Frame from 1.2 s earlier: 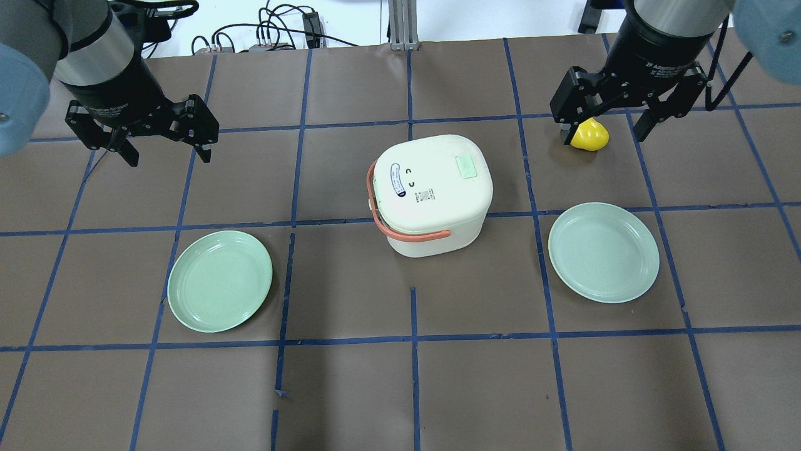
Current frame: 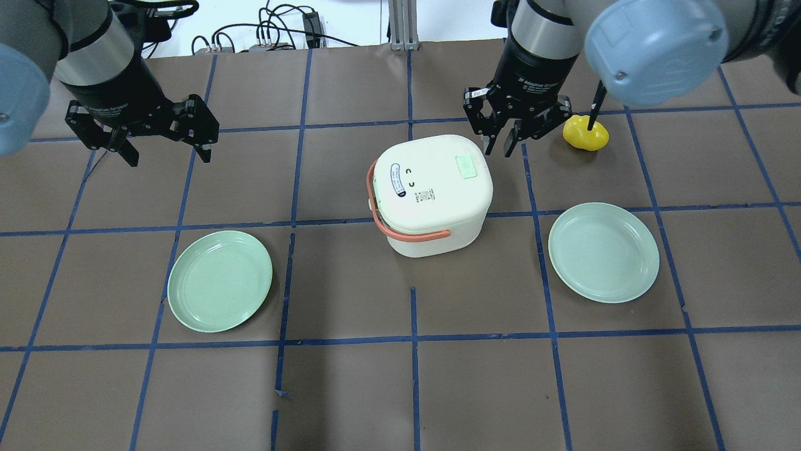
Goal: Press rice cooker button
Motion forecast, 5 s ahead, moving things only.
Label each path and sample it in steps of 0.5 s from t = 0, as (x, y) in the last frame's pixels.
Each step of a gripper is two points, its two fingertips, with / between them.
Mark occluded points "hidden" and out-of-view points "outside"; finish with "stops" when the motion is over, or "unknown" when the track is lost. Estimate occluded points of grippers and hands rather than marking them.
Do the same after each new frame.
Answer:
robot's right gripper: (486, 148)/(513, 150) (482, 157)/(483, 157) (473, 156)/(474, 156) (470, 156)/(471, 156) (470, 158)/(470, 158) (470, 159)/(470, 160) (469, 158)/(470, 158) (465, 161)/(466, 161) (463, 164)/(463, 164) (468, 153)/(471, 153) (517, 127)/(541, 126)

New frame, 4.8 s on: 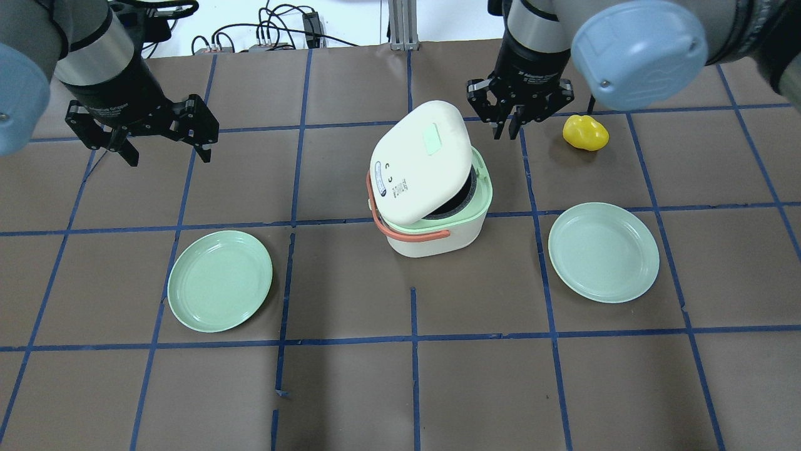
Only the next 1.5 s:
robot's right gripper: (495, 135)/(508, 135) (555, 131)/(610, 125) (590, 130)/(658, 123) (589, 106)/(660, 101)

